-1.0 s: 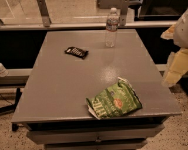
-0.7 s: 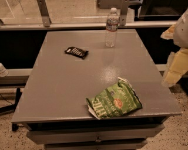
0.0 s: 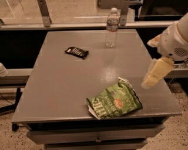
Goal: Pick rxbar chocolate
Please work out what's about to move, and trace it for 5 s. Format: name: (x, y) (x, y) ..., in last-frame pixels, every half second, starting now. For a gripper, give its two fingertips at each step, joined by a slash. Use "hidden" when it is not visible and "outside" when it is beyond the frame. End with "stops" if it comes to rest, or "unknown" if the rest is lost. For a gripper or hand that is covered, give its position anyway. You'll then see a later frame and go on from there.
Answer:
robot gripper: (144, 86)/(148, 43) (122, 78)/(131, 43) (102, 70)/(116, 40) (99, 70)/(115, 40) (88, 66)/(106, 40) (76, 60)/(95, 38) (70, 58)/(90, 37) (68, 58)/(85, 40) (70, 55)/(79, 44) (72, 53)/(77, 47) (73, 51)/(78, 45)

